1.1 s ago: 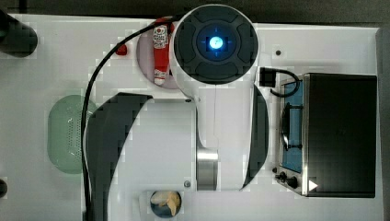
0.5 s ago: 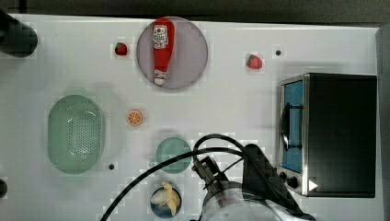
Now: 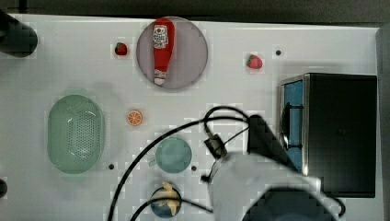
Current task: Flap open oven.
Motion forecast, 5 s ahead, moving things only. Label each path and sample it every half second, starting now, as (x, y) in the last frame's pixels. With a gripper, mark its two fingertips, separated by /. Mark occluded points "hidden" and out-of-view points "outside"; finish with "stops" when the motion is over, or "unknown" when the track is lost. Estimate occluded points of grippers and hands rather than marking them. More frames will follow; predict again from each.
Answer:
blue toaster oven door: (292, 126) (292, 126) (292, 126) (292, 126) (292, 126) (292, 126) (287, 126) (271, 125) (260, 125) stops
gripper: (232, 170)/(224, 157) (261, 159)/(251, 150) (300, 138)/(289, 135) (308, 130)/(296, 128) (305, 132)/(294, 130) (302, 131)/(291, 130) (287, 128)/(278, 128) (260, 124)/(251, 125) (238, 132)/(231, 133) (230, 129)/(223, 129) (218, 109)/(210, 102)

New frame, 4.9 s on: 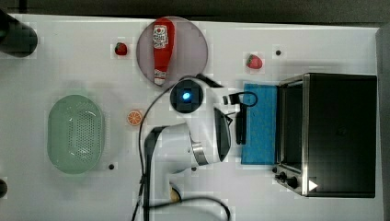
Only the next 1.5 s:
gripper: (221, 118)/(213, 113) (225, 109)/(217, 100) (236, 124)/(226, 111) (235, 126)/(226, 113)

